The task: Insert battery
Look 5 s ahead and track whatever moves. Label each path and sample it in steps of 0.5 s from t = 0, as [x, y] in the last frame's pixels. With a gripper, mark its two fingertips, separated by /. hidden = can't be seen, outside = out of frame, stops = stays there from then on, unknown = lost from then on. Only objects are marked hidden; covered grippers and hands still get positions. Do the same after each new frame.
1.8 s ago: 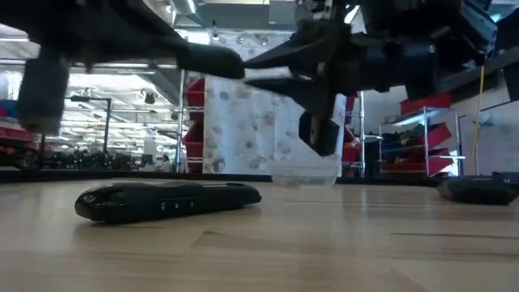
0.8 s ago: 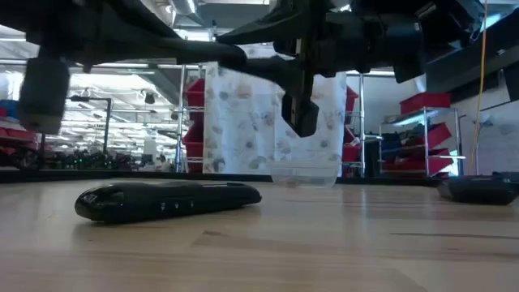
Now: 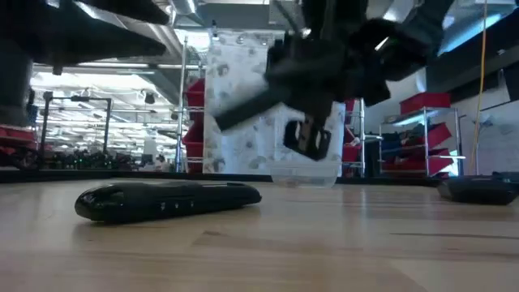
black battery cover with label: [251, 109] [262, 144] [251, 155] [251, 162] [250, 167] [251, 175] [241, 183] [246, 189] [234, 191] [223, 189] [224, 189]
left gripper: [165, 49]/[169, 18] [219, 99]/[223, 80] [223, 153]/[228, 138] [228, 160]/[236, 144] [242, 165]/[249, 150] [242, 166]/[247, 154] [221, 181]/[225, 172] [208, 178]/[217, 168] [178, 68]/[182, 58] [169, 92]/[172, 83] [131, 144]/[142, 131]
right gripper: [264, 77]/[268, 94] [272, 111]/[276, 131] [256, 124]/[267, 147] [256, 132]/[268, 154] [252, 138]/[266, 159] [238, 135]/[258, 168] [239, 150]/[250, 175] [264, 191]/[268, 188] [259, 193]/[254, 187] [259, 170]/[248, 163] [246, 172]/[238, 167]

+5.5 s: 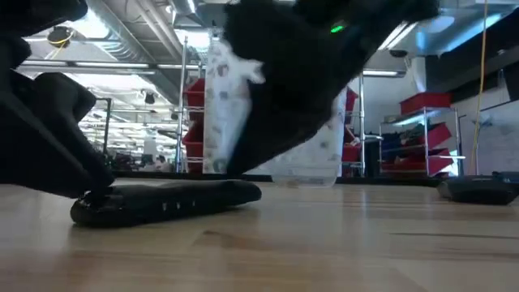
black remote control: [165, 202] [213, 195] [222, 194] [221, 183] [222, 179] [223, 183] stops
black battery cover with label: [225, 188] [258, 188] [265, 188] [257, 180] [250, 178] [248, 186] stops
black computer mouse: [478, 191] [478, 191] [478, 191] [478, 191] [478, 191] [478, 191] [478, 191] [478, 191] [344, 185] [289, 183] [277, 181]
left gripper: [93, 195]/[112, 179] [131, 147]/[140, 135] [124, 140]/[132, 128] [121, 116]/[128, 107] [131, 113]/[138, 105] [131, 116]/[138, 108] [126, 115]/[133, 106] [134, 114]/[140, 106] [162, 109]/[169, 102] [171, 110]/[177, 101] [168, 112]/[174, 103]
right gripper: [233, 174]/[227, 170] [245, 188]/[237, 178] [242, 200]/[233, 174] [233, 177]/[228, 165] [227, 169]/[223, 164] [314, 116]/[310, 111] [482, 142]/[475, 129] outside [371, 147]/[364, 136] [322, 173]/[318, 165] [284, 189]/[281, 184]

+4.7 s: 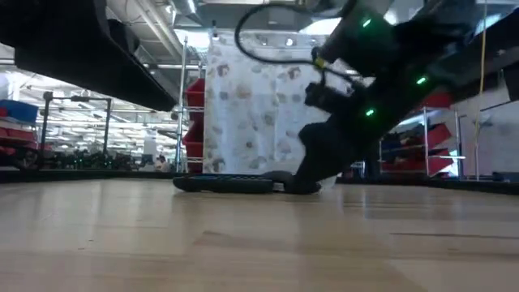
black battery cover with label: [248, 188] [245, 189] [245, 189] [245, 189] [240, 189] [207, 191] [193, 189] stops
black computer mouse: [289, 182] [271, 181] [269, 181] [270, 181] [275, 176] [302, 141] [344, 104] [345, 116] [345, 115] [328, 141] [305, 176]
left gripper: [170, 111]/[175, 102] [167, 113]/[173, 104] [158, 119]/[166, 110] [101, 147]/[127, 140] [57, 151]/[91, 148] [43, 136]/[82, 133] [160, 35]/[168, 25] [275, 66]/[275, 50] [303, 95]/[298, 74] [294, 136]/[288, 117] [265, 164]/[267, 145]
right gripper: [295, 187]/[293, 182] [278, 190]/[275, 185] [284, 187]/[280, 182] [259, 164]/[248, 154] [281, 179]/[253, 171] [304, 145]/[280, 131] [346, 79]/[325, 151] [341, 74]/[306, 144] [338, 71]/[300, 144] [336, 89]/[317, 120] [345, 105]/[353, 80]

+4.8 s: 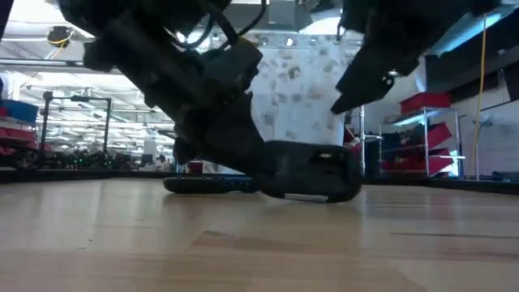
black computer mouse: [307, 172] [302, 184] stops
small battery: hidden hidden hidden hidden hidden hidden [306, 165] [307, 130] [305, 134] [309, 153] [316, 139]
clear plastic container: hidden [304, 174] [304, 174] [304, 174] [304, 174] [304, 174] [311, 174] stops
left gripper: [277, 179]/[274, 159] [242, 133]/[251, 118] [202, 84]/[203, 68] [189, 95]/[192, 80] [185, 100]/[189, 85] [207, 82]/[209, 72] [206, 85]/[208, 75] [203, 91]/[205, 81] [199, 89]/[195, 76] [193, 84]/[187, 71] [189, 82]/[182, 69]
right gripper: [333, 112]/[337, 88] [370, 90]/[384, 65] [360, 109]/[358, 105] [315, 136]/[309, 134] [298, 170]/[290, 168] [302, 177]/[294, 175] [307, 167]/[301, 166] [311, 131]/[306, 129] [308, 137]/[303, 133] [312, 155]/[307, 151] [321, 141]/[315, 137]

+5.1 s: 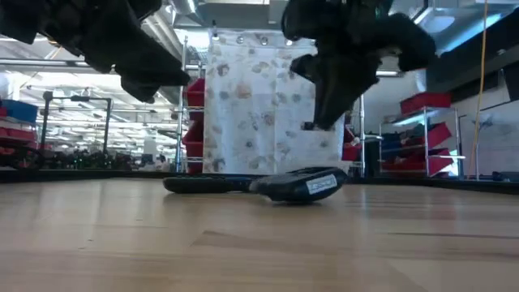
black computer mouse: [298, 185] [305, 188] [292, 180] [273, 186] [274, 186] [274, 186] [277, 185] [278, 185] [278, 186] [277, 186] [269, 187]
small battery: [318, 127] [316, 173] [311, 173] [297, 166] [300, 165] [300, 166] [299, 168] [288, 168] [272, 167] [269, 168] [277, 167]
left gripper: [189, 82]/[182, 69] [138, 139]/[139, 111] [159, 180]/[162, 171] [175, 152]/[177, 143] [190, 152]/[194, 141] [197, 162]/[201, 150] [203, 188]/[206, 175] [214, 190]/[217, 177] [228, 177]/[231, 163] [233, 174]/[236, 162] [233, 182]/[236, 165]
right gripper: [324, 129]/[317, 125] [331, 174]/[324, 171] [316, 174]/[310, 170] [298, 151]/[291, 148] [322, 156]/[315, 153] [329, 155]/[321, 152] [323, 167]/[315, 164] [304, 165]/[297, 161] [276, 153]/[270, 149] [270, 161]/[264, 157] [261, 144]/[255, 140]

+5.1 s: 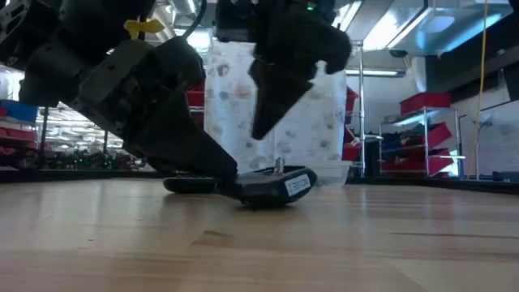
black computer mouse: [268, 187] [284, 187] [288, 186] [288, 186] [281, 185] [276, 186] [267, 186] [258, 186] stops
small battery: [279, 166] [306, 169] [311, 167] [313, 166] [306, 168] [299, 169] [289, 169] [279, 168] [259, 184] [240, 200] [221, 216]
left gripper: [233, 183]/[236, 166] [232, 187]/[232, 173] [222, 180]/[224, 169] [213, 175]/[218, 166] stops
right gripper: [259, 140]/[253, 135] [296, 174]/[292, 170] [316, 161]/[309, 157] [331, 155]/[321, 150] [322, 167]/[310, 157] [313, 169]/[306, 158] [309, 165]/[304, 159] [311, 148]/[304, 144] [304, 153]/[296, 148] [297, 157]/[288, 153] [289, 162]/[281, 157]

